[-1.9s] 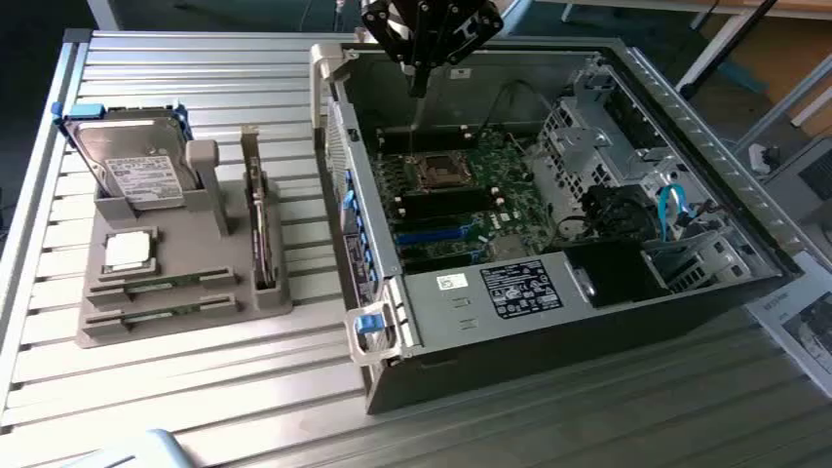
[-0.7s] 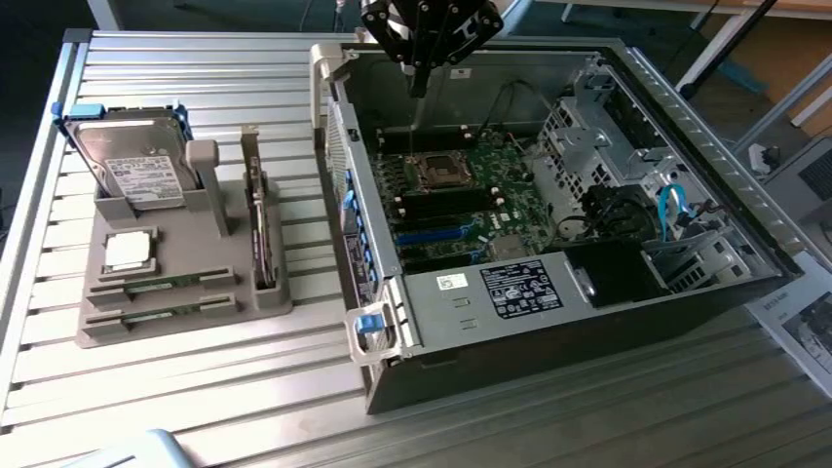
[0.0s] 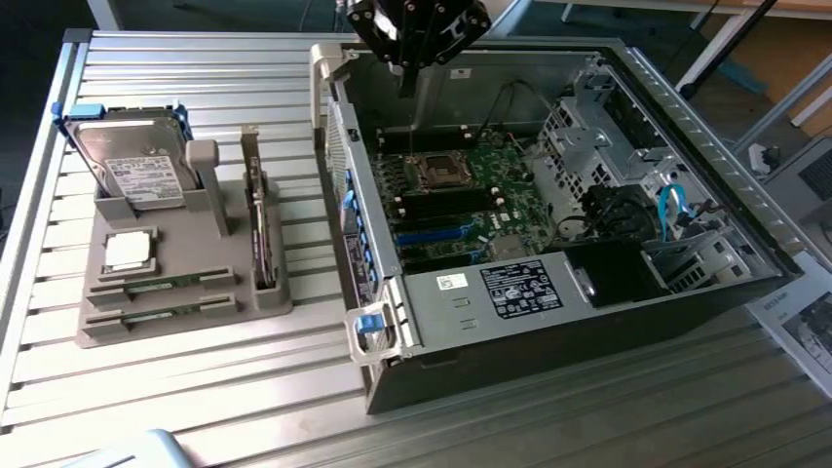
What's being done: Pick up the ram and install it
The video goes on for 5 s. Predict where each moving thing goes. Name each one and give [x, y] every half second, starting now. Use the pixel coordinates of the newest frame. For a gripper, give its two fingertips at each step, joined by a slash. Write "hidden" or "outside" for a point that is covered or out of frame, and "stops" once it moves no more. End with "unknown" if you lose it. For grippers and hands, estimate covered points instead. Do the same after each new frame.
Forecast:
gripper: [383, 142]/[382, 142] [370, 142]/[370, 142] [353, 141]/[352, 141] [331, 141]/[330, 140] [310, 140]/[309, 140] [287, 139]/[286, 139] [269, 138]/[268, 138] [248, 138]/[248, 138] [222, 137]/[221, 137] [200, 136]/[200, 136] [182, 135]/[181, 135]

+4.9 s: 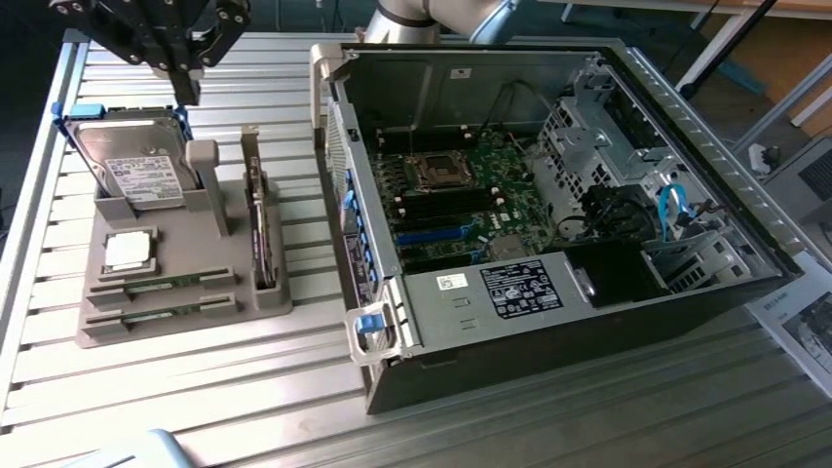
gripper: [185, 136]/[185, 135] [159, 135]/[159, 135] [143, 134]/[142, 134] [142, 134]/[141, 134] [142, 134]/[141, 134] [141, 134]/[140, 134] [134, 136]/[134, 136] [124, 140]/[124, 140] [113, 148]/[112, 148] [103, 156]/[102, 156] [95, 162]/[95, 161]

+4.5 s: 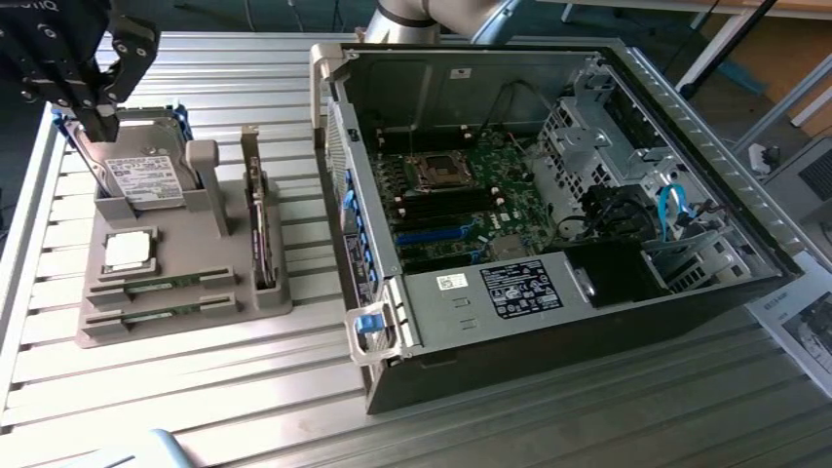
gripper: [103, 156]/[102, 156] [95, 162]/[95, 161] [87, 168]/[87, 168] [82, 172]/[81, 172] stops

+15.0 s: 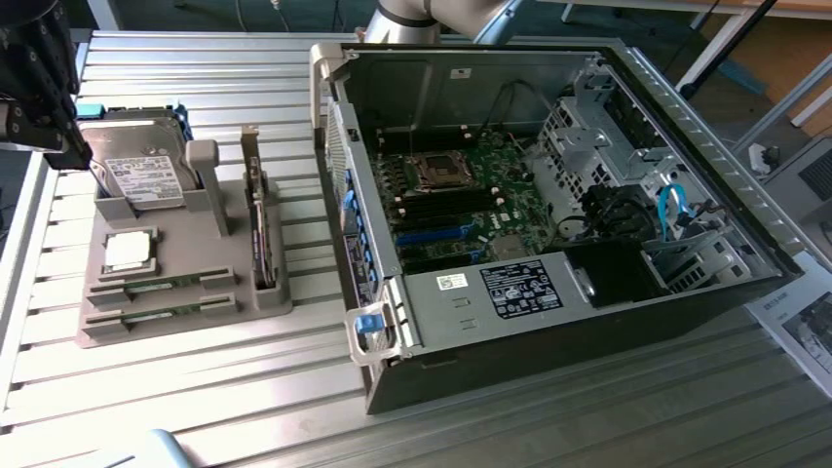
gripper: [65, 174]/[65, 174] [65, 174]/[65, 174] [65, 174]/[65, 174] [67, 178]/[67, 178] [72, 187]/[72, 187] [77, 197]/[77, 198] [81, 206]/[81, 206] [85, 216]/[85, 216] [89, 224]/[88, 225] [92, 232]/[92, 232] [95, 240]/[95, 241]

